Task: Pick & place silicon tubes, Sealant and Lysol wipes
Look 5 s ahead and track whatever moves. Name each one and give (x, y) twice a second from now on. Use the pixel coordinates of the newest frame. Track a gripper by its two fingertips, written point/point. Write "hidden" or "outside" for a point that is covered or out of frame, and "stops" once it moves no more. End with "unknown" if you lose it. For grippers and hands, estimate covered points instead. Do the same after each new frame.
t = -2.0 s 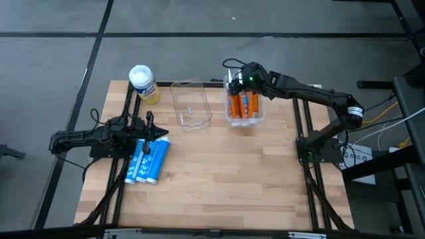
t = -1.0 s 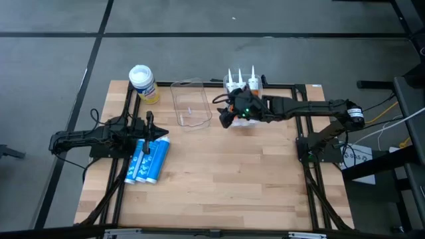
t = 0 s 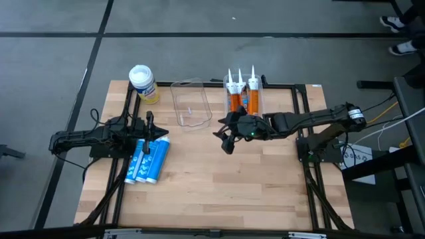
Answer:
robot's right gripper: (214, 133)/(219, 122) (212, 140)/(216, 128) (214, 146)/(216, 135) (225, 143)/(226, 133) (237, 139)/(239, 129) (246, 140)/(247, 132) (252, 144)/(251, 141) (255, 141)/(255, 141) (260, 140)/(260, 140) (266, 137)/(266, 137) (269, 136)/(269, 136)

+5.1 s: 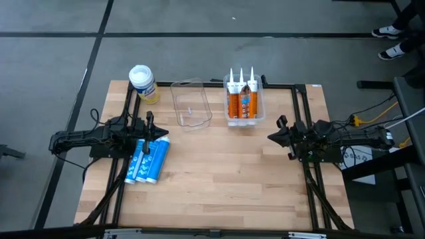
robot's left gripper: (169, 133)/(169, 133) (169, 133)/(169, 133) (169, 133)/(169, 133) (169, 133)/(169, 133) (169, 133)/(169, 133) (169, 133)/(169, 133) (167, 130)/(167, 130) (147, 118)/(147, 119) (115, 104)/(114, 104) (115, 89)/(114, 91) (145, 90)/(144, 93)

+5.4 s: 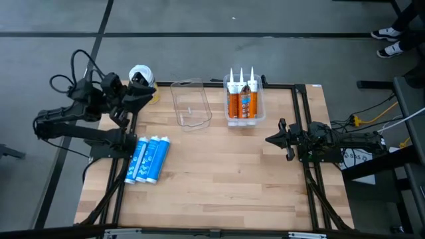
robot's left gripper: (157, 90)/(154, 95) (168, 94)/(161, 106) (175, 103)/(167, 114) (174, 106)/(168, 116) (172, 119)/(170, 127) (167, 129)/(170, 136) (162, 134)/(168, 140) (161, 138)/(169, 145) (158, 138)/(167, 145) (156, 142)/(165, 149) (157, 147)/(166, 153)

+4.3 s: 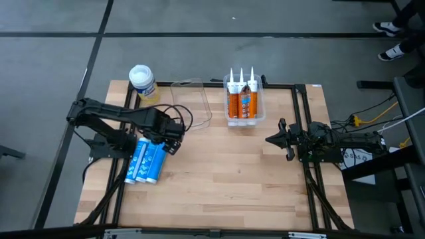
robot's left gripper: (157, 140)/(166, 146) (158, 145)/(167, 152) (157, 150)/(166, 156) (157, 152)/(166, 158) (158, 154)/(166, 159) (159, 151)/(167, 156) (159, 150)/(167, 155) (158, 151)/(168, 155) (159, 152)/(169, 156) (160, 154)/(168, 158) (160, 155)/(168, 159)

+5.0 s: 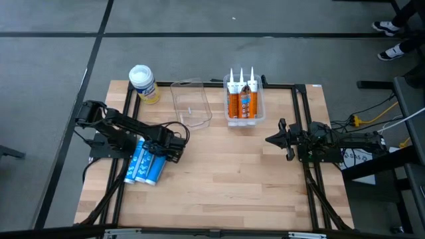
blue silicone tube: (159, 162) (160, 161) (165, 154) (180, 142) (187, 124) (189, 106) (190, 96) (190, 93) (187, 94) (185, 99) (184, 103)
robot's left gripper: (160, 155)/(168, 159) (162, 154)/(170, 157) (165, 148)/(173, 149) (184, 135)/(188, 135) (192, 114)/(194, 114) (189, 95)/(193, 96) (192, 88)/(197, 88) (188, 82)/(194, 82) (185, 87)/(192, 88) (182, 90)/(190, 89) (183, 98)/(190, 97)

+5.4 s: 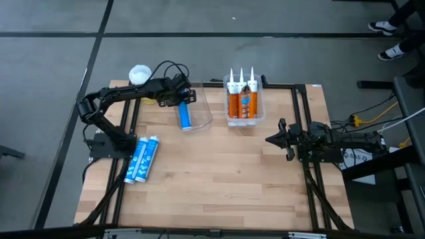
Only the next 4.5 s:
blue silicone tube: (183, 107) (182, 108) (182, 110) (183, 111) (192, 114) stops
robot's left gripper: (181, 102)/(188, 101) (177, 104)/(185, 102) (177, 104)/(186, 103) (177, 104)/(186, 103) (179, 104)/(189, 103) (181, 106)/(190, 105) (188, 100)/(197, 100) (190, 112)/(196, 115) (178, 141)/(184, 145) (159, 148)/(168, 153)

